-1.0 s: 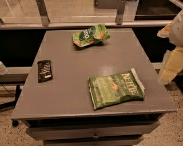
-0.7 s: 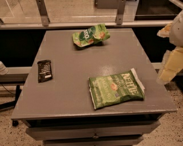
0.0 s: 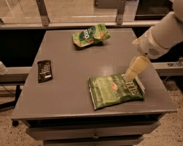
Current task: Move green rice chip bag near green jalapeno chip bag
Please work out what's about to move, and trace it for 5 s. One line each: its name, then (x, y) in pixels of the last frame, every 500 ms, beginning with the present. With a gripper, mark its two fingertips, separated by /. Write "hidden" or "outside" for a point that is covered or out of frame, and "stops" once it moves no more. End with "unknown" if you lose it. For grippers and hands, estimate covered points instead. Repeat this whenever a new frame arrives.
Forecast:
green rice chip bag: (91, 36) (91, 36) (91, 36) (91, 36) (91, 36) (91, 35) (93, 35) (102, 37) (116, 40) (123, 48) (129, 56)
robot gripper: (127, 79)/(133, 43) (108, 66)/(117, 38) (94, 51)/(104, 30) (92, 47)/(101, 28) (89, 42)/(99, 26) (93, 38)/(99, 28) (97, 35)/(99, 29) (106, 36)/(108, 30) (120, 38)/(122, 32) (129, 47)/(131, 41) (138, 56)/(139, 50)

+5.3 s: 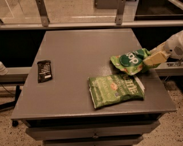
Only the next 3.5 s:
robot gripper: (144, 62)/(145, 56) (143, 61)/(144, 56) (143, 61)/(144, 55) (141, 65)/(144, 55) (138, 72)/(147, 52) (146, 70)/(157, 45) (163, 68)/(171, 36) (178, 67)/(182, 30)

